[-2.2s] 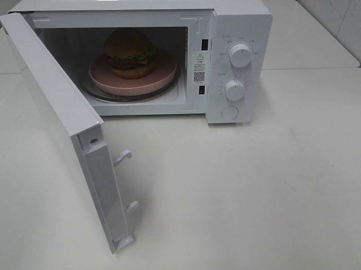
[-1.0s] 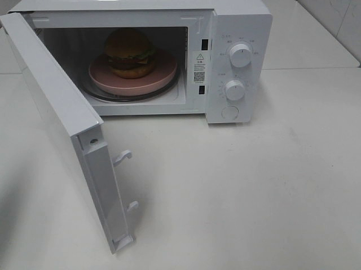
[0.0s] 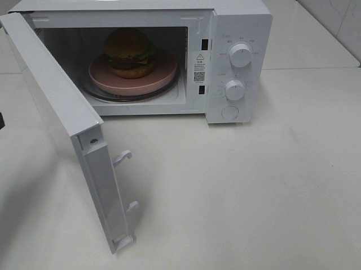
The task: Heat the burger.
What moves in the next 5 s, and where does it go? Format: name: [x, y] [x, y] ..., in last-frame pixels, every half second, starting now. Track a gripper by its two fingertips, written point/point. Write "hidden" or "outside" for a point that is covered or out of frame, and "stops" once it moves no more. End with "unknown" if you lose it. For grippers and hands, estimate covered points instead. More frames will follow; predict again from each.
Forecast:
white microwave door: [68, 127] [74, 122] [105, 97] [117, 72] stops
left gripper: outside [19, 75]/[22, 81] [60, 66]/[63, 72] [99, 53]/[102, 59] [135, 51]/[138, 56] [172, 48]/[175, 53] [195, 44]/[198, 49] [205, 51]/[209, 56] [220, 86]/[226, 92] [191, 123]/[197, 129] [150, 151]/[156, 157]

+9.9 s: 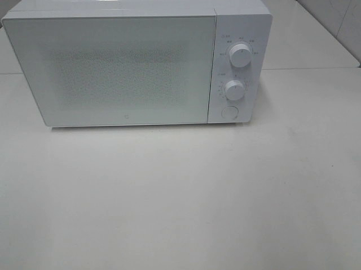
right gripper: outside outside outside [349, 61]/[360, 56] [347, 39]/[360, 41] [292, 73]/[346, 74] [252, 83]/[309, 84] [231, 86]/[287, 87] [218, 88]/[273, 88] [218, 87]/[266, 87] [212, 93]/[259, 91]

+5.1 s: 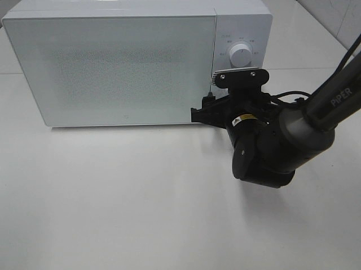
right gripper: [210, 94]/[257, 92] [212, 92]/[257, 90] [218, 90]/[254, 88] [220, 89]/[251, 88] [223, 89]/[247, 88] [225, 88]/[244, 89] [228, 84]/[242, 95] [231, 82]/[239, 98] [236, 81]/[234, 99] stops

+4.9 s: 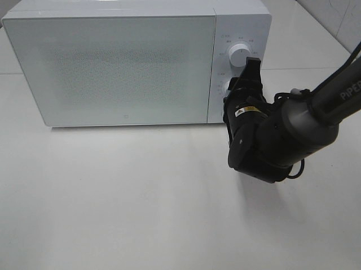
right gripper: [236, 80]/[233, 100] [234, 80]/[235, 101] [237, 75]/[238, 109] [230, 75]/[243, 100] [222, 75]/[248, 91] [238, 104]/[259, 122] outside outside outside outside outside

